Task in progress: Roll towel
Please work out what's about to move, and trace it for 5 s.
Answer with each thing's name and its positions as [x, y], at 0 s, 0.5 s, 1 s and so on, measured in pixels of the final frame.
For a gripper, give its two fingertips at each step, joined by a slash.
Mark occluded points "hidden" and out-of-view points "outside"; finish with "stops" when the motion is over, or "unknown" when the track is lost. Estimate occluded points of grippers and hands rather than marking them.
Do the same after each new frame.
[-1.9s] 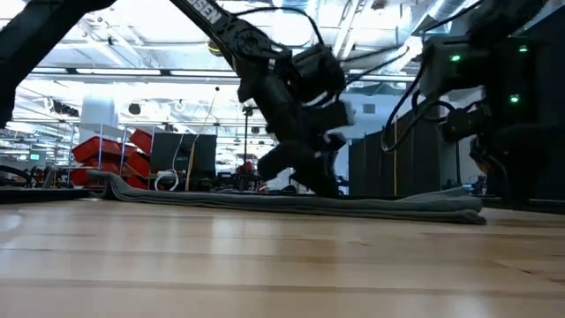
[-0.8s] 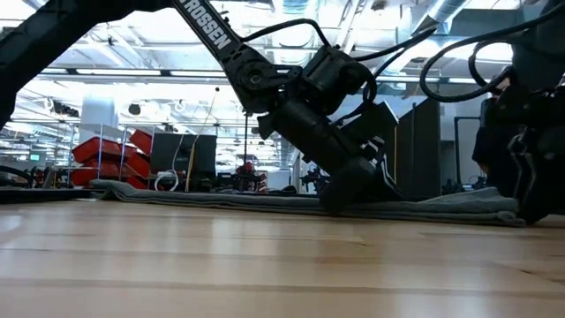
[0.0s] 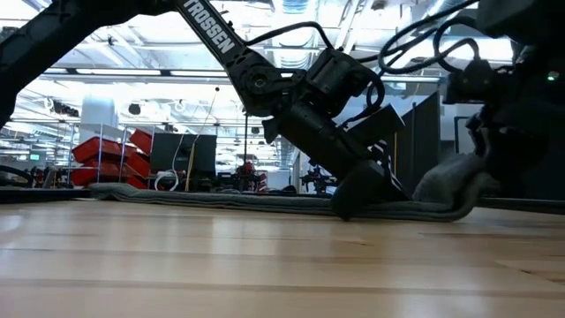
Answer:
grey towel: [302, 200] [302, 200] [304, 201] [305, 202] [299, 201] [284, 200] [284, 200] [284, 200] [279, 199] [272, 199] [259, 198]
left gripper: [397, 206]/[412, 202] [397, 206]/[412, 202] [398, 206]/[412, 202] [398, 206]/[412, 202] [398, 206]/[412, 202] [398, 206]/[412, 202] [398, 206]/[412, 202] [398, 206]/[412, 202] [391, 205]/[405, 201] [381, 203]/[393, 200] [355, 196]/[364, 193]
right gripper: [487, 188]/[477, 165] [484, 192]/[474, 169] [487, 203]/[486, 179] [489, 214]/[497, 190] [474, 211]/[482, 188] [440, 194]/[439, 175] [437, 191]/[435, 175] [433, 189]/[431, 175] [424, 182]/[423, 171] [412, 174]/[411, 164] [389, 168]/[388, 160]

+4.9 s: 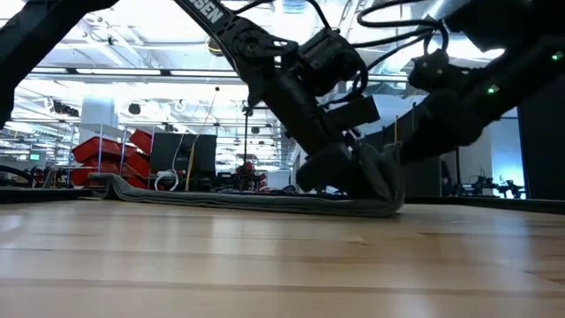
grey towel: [261, 198] [252, 200] [252, 200] [253, 201] [254, 201] [256, 201] [257, 201] [257, 201] [253, 201] [249, 201] [246, 201]
left gripper: [367, 200]/[378, 197] [320, 185]/[326, 183] [328, 188]/[334, 186] [337, 197]/[344, 195] [340, 202]/[347, 200] [342, 203]/[349, 201] [343, 204]/[350, 201] [336, 204]/[343, 201] [324, 204]/[331, 201] [320, 203]/[328, 201] [317, 203]/[324, 200]
right gripper: [395, 165]/[395, 156] [373, 177]/[371, 169] [370, 187]/[366, 178] [369, 195]/[363, 185] [363, 190]/[358, 183] [366, 176]/[363, 170] [376, 187]/[371, 176] [380, 194]/[374, 181] [372, 196]/[367, 185] [358, 199]/[351, 189] [345, 202]/[336, 193]

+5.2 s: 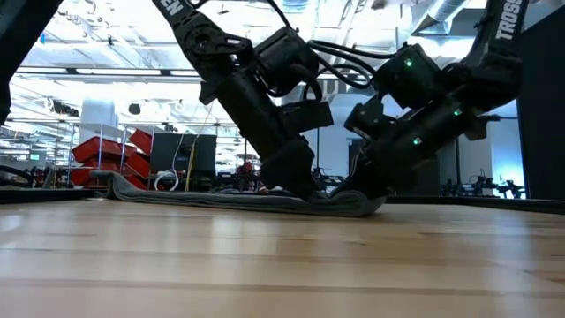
grey towel: [245, 201] [242, 200] [243, 200] [246, 201] [249, 201] [252, 201] [258, 201] [261, 203] [265, 203] [269, 204] [273, 204]
left gripper: [316, 202]/[323, 200] [309, 182]/[315, 180] [299, 199]/[305, 197] [304, 202]/[311, 199] [305, 202]/[313, 199] [307, 202]/[314, 200] stops
right gripper: [339, 203]/[330, 195] [337, 203]/[329, 195] [336, 201]/[327, 193] [339, 200]/[328, 192] [346, 201]/[332, 194] [353, 202]/[335, 196] [341, 192]/[326, 185] [340, 194]/[326, 188] [351, 197]/[332, 194] [380, 198]/[348, 202] [394, 199]/[358, 205]

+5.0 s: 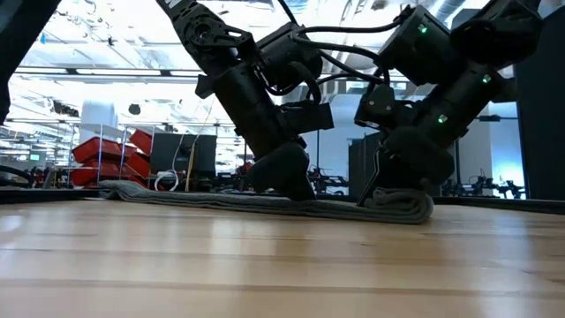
left gripper: [311, 202]/[318, 200] [316, 203]/[323, 201] [318, 203]/[325, 201] [378, 181]/[385, 176] [406, 196]/[415, 189] [405, 202]/[413, 195] [403, 208]/[412, 201] [399, 209]/[408, 202] [397, 209]/[406, 202] [387, 209]/[396, 202] [371, 208]/[379, 202]
right gripper: [394, 199]/[358, 205] [405, 201]/[371, 206] [403, 200]/[370, 205] [398, 200]/[366, 204] [400, 200]/[368, 204] [399, 186]/[379, 186] [397, 172]/[391, 169] [390, 197]/[385, 193] [392, 181]/[387, 178] [396, 174]/[390, 170] [398, 189]/[389, 183]

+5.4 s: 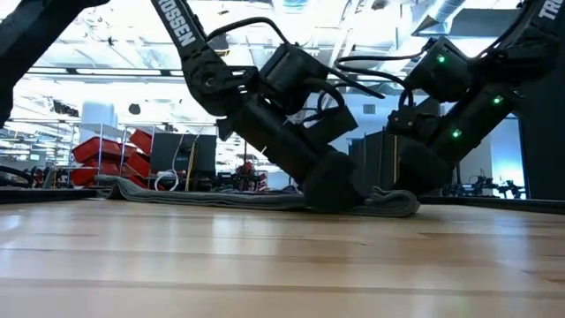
grey towel: [263, 201] [264, 202] [264, 202] [265, 202] [267, 203] [271, 203] [272, 203] [270, 203] [268, 203] [273, 203] [277, 203]
right gripper: [399, 201]/[388, 193] [396, 200]/[384, 194] [393, 199]/[380, 195] [391, 198]/[378, 195] [396, 198]/[383, 194] [402, 197]/[385, 192] [403, 198]/[382, 193] [397, 200]/[373, 196] [402, 198]/[379, 193] [405, 198]/[382, 199] [409, 198]/[385, 203]

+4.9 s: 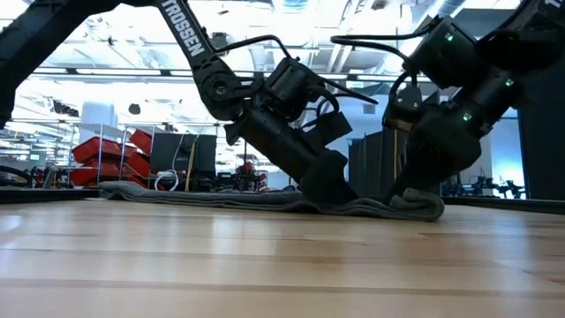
grey towel: [276, 203] [278, 203] [280, 203] [280, 203] [279, 203] [278, 203] [277, 203] [276, 203] [278, 203] [295, 204] [311, 205]
left gripper: [351, 204]/[359, 199] [352, 204]/[360, 199] [350, 203]/[358, 200] [358, 181]/[364, 178] [397, 196]/[405, 192] [418, 207]/[426, 201] [421, 210]/[429, 204] [412, 207]/[420, 201] [368, 200]/[377, 196] [326, 197]/[334, 194] [341, 198]/[348, 194]
right gripper: [408, 198]/[385, 203] [412, 197]/[388, 201] [415, 196]/[389, 200] [415, 197]/[388, 201] [413, 197]/[387, 201] [409, 177]/[396, 176] [415, 184]/[406, 178] [421, 198]/[409, 190] [429, 200]/[416, 190] [456, 200]/[439, 193] [478, 200]/[456, 198]

